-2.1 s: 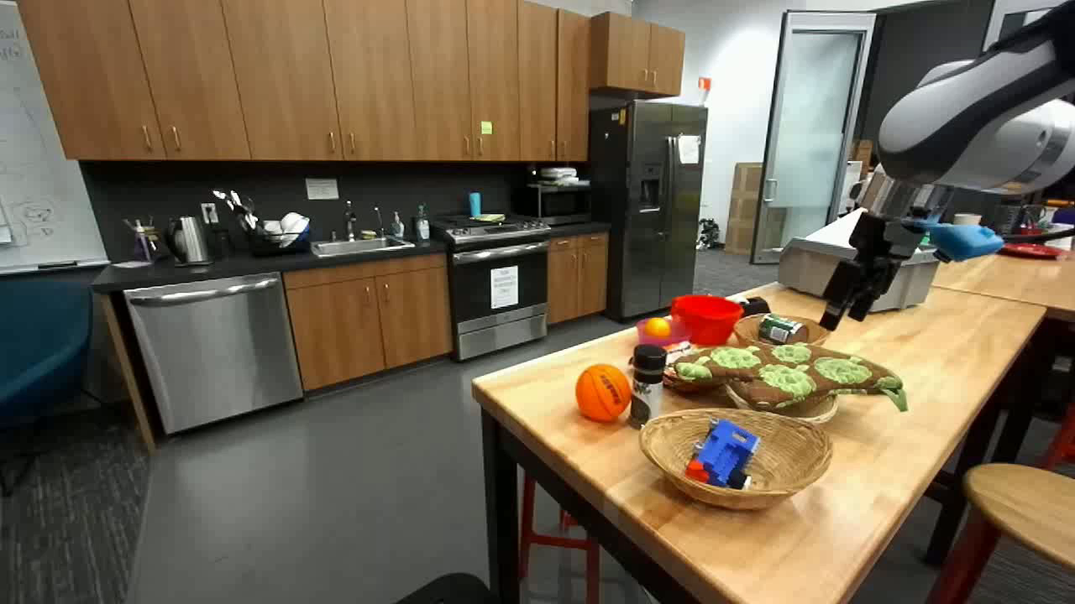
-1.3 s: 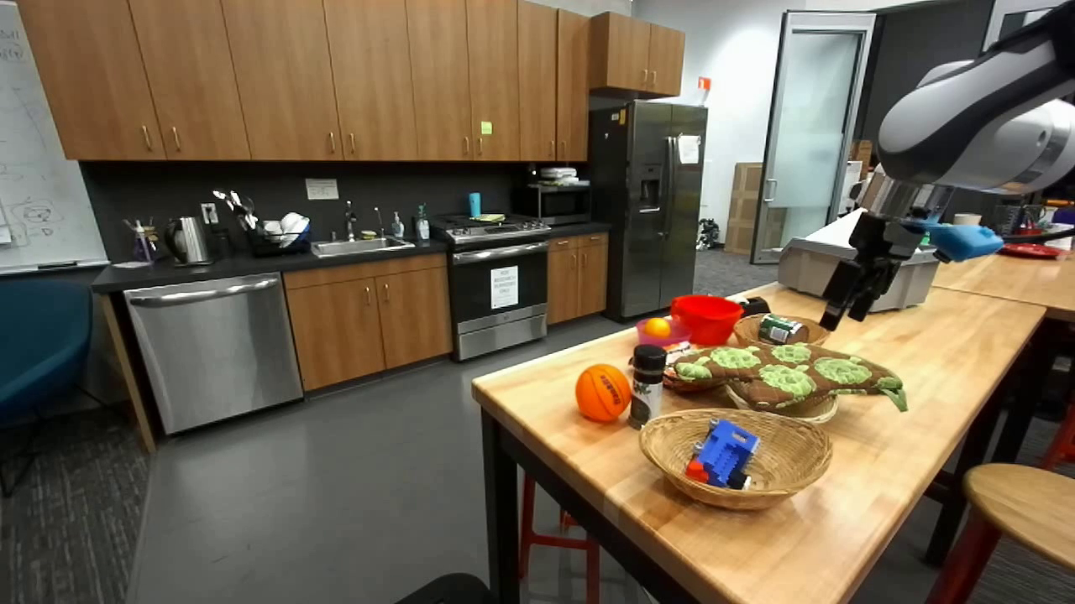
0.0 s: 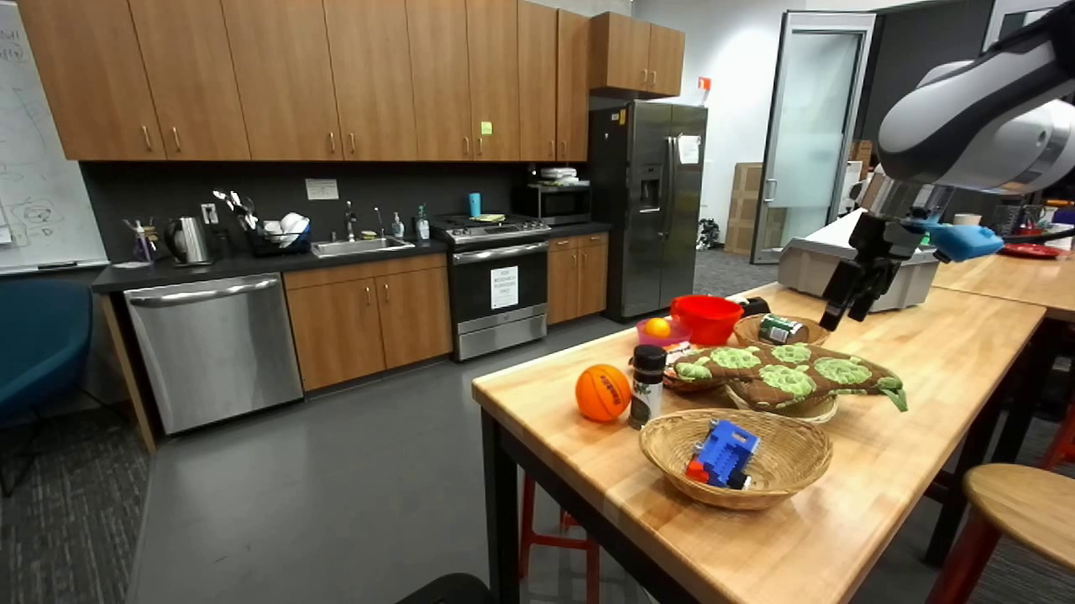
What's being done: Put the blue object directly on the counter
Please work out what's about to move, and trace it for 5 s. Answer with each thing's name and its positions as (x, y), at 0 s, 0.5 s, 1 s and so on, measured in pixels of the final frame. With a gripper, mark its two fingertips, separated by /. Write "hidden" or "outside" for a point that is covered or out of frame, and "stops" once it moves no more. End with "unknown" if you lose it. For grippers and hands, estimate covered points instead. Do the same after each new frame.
gripper: (853, 321)/(827, 330) (852, 322)/(826, 331) (834, 359)/(811, 372) (809, 388)/(790, 407) (795, 378)/(780, 402) (791, 358)/(779, 390) (777, 375)/(768, 410) (771, 387)/(762, 422) (766, 410)/(754, 444) (766, 410)/(749, 447) (779, 417)/(760, 459)

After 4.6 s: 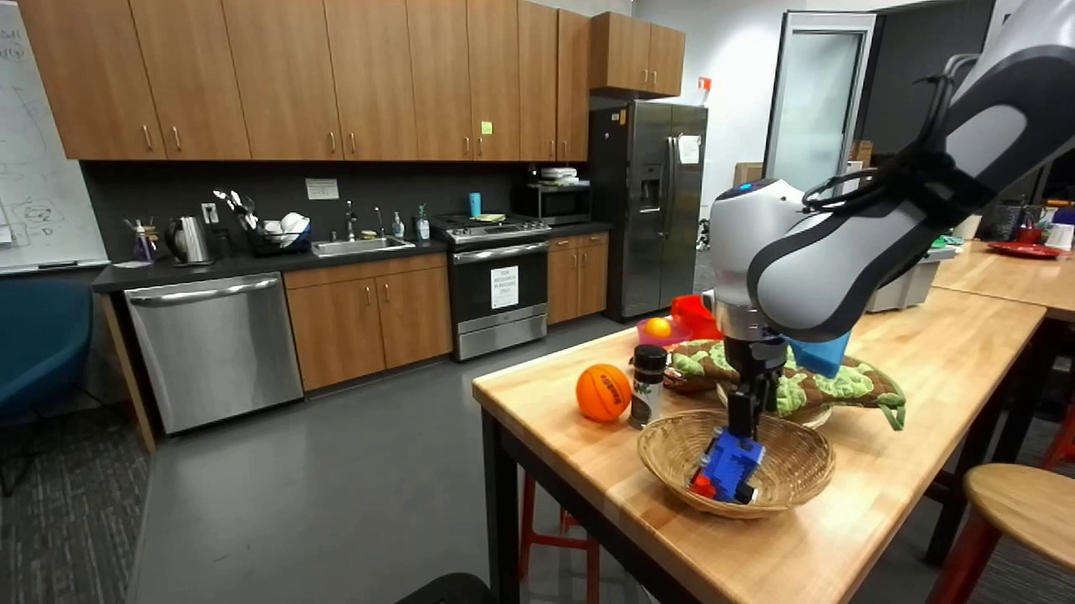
gripper: (767, 412)/(750, 449) (782, 418)/(764, 461) (800, 418)/(779, 459) (803, 415)/(780, 455) (784, 405)/(761, 450) (772, 400)/(750, 450) (765, 401)/(745, 454) (762, 450)/(752, 507) (764, 462)/(761, 517) (764, 461)/(760, 517) (748, 461)/(747, 516)

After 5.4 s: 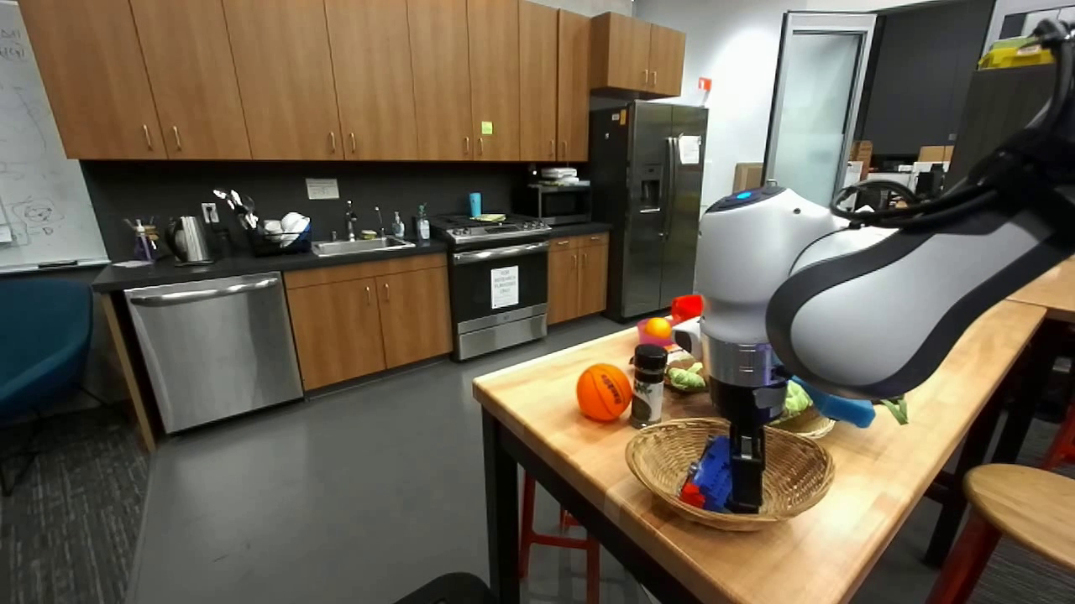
blue toy truck: (719, 476) (714, 469) (731, 445) (737, 439) stops
large oval wicker basket: (731, 473) (729, 473) (716, 454) stops
gripper: (746, 466)/(747, 514) (744, 460)/(744, 507) (754, 406)/(752, 449) (757, 332)/(750, 374) (764, 321)/(754, 367) (764, 321)/(754, 368) (770, 329)/(759, 376) (769, 351)/(758, 396) (753, 375)/(744, 420) (753, 385)/(745, 430) (762, 397)/(753, 440)

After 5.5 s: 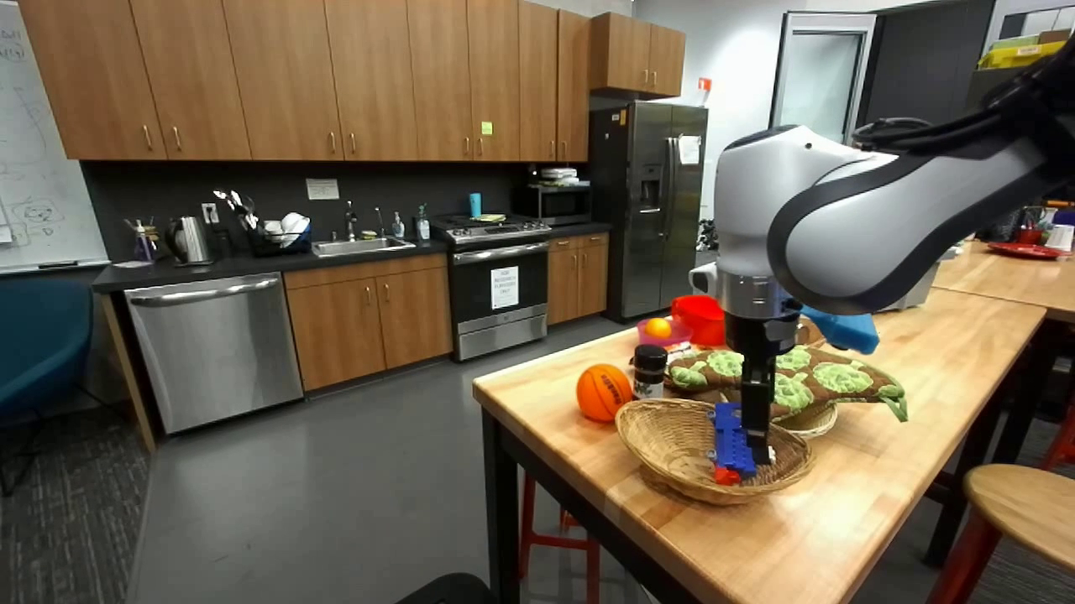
gripper: (759, 402)/(756, 446) (759, 396)/(757, 441) (763, 402)/(761, 446) (765, 416)/(769, 463) (756, 405)/(768, 454) (732, 395)/(744, 444) (735, 382)/(745, 430) (725, 378)/(726, 422) (731, 390)/(718, 432) (739, 397)/(716, 437) (743, 398)/(717, 433)

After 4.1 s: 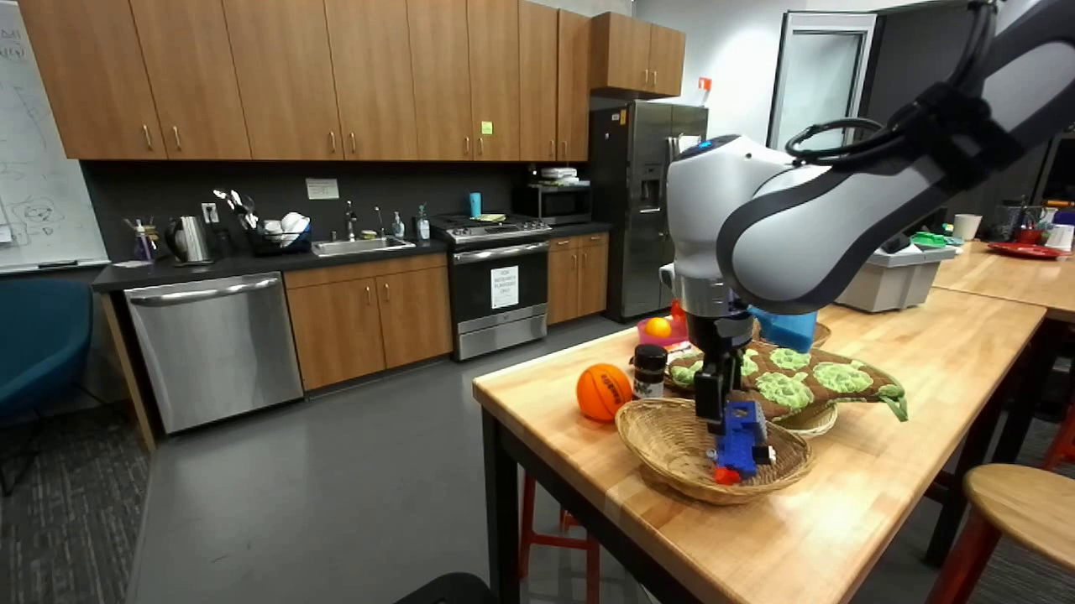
blue toy truck: (739, 441) (739, 439) (744, 435) (749, 430) (739, 399) (716, 346) (693, 293) (617, 290) (574, 314) (542, 346) (462, 428)
gripper: (732, 391)/(718, 433) (740, 398)/(717, 437) (741, 400)/(718, 433) (737, 401)/(723, 422) (734, 384)/(721, 409) (743, 334)/(733, 361) (702, 255)/(691, 282) (600, 263)/(592, 287) (563, 287)/(557, 308) (565, 271)/(556, 301) (567, 262)/(556, 297)

